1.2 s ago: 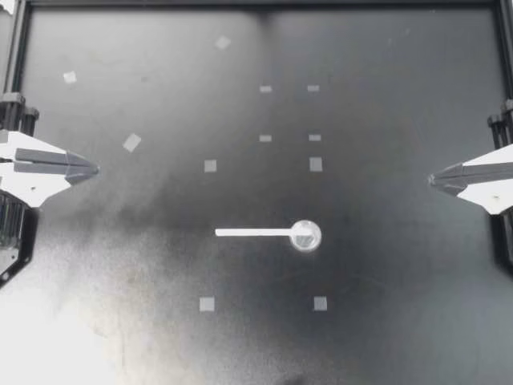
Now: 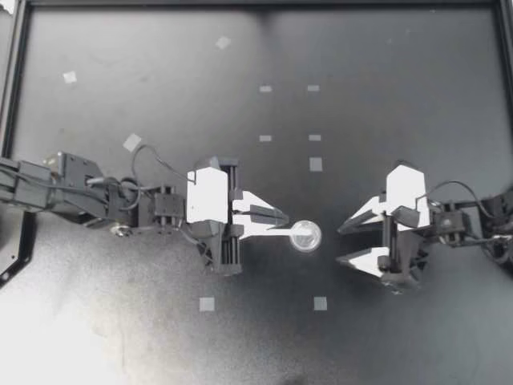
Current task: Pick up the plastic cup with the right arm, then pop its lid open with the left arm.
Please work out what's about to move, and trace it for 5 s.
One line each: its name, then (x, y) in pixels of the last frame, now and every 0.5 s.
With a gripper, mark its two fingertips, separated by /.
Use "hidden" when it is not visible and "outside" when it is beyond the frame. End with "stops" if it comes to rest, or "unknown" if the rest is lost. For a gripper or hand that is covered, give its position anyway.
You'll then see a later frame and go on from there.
clear plastic cup: (305, 236) (305, 236) (305, 236) (304, 238) (302, 241) (302, 240) (301, 239) (310, 234) (294, 231) (281, 229) (277, 227)
clear plastic lid: (305, 236) (305, 236) (305, 236) (300, 238) (295, 241) (295, 239) (294, 238) (304, 234) (291, 231) (280, 229) (277, 226)
robot's left gripper: (279, 216)/(279, 216) (282, 225)/(282, 225) (291, 229)/(291, 229) (290, 231)/(290, 231) (289, 232)/(289, 232) (289, 232)/(289, 232) (288, 232)/(288, 232) (276, 223)/(276, 223) (233, 218)/(241, 215) (249, 211)/(248, 197) (252, 217)/(249, 205)
robot's right gripper: (343, 263)/(346, 220) (323, 257)/(328, 214) (320, 257)/(324, 215) (313, 258)/(318, 216) (311, 259)/(315, 216) (310, 256)/(313, 223) (310, 251)/(311, 228) (320, 243)/(320, 224) (315, 235)/(313, 213) (292, 240)/(289, 217) (283, 234)/(281, 211)

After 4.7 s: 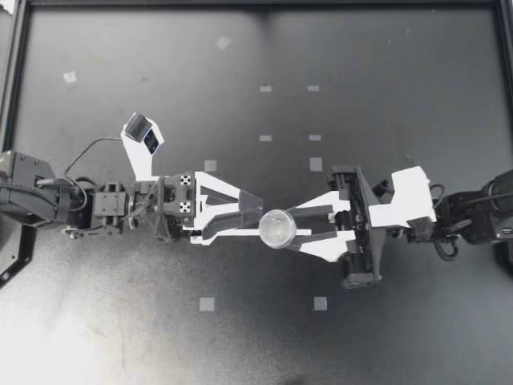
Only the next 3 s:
clear plastic cup: (277, 229) (277, 225) (274, 228) (283, 221) (291, 205) (291, 214) (292, 224)
clear plastic lid: (277, 229) (277, 224) (275, 224) (116, 353) stops
robot's left gripper: (251, 213)/(249, 200) (252, 216)/(248, 204) (251, 213)/(246, 203) (243, 195)/(235, 199) (212, 166)/(214, 222) stops
robot's right gripper: (287, 240)/(285, 217) (280, 233)/(279, 211) (279, 237)/(278, 217) (285, 234)/(284, 214) (292, 222)/(290, 202) (293, 232)/(290, 210) (293, 238)/(290, 216)

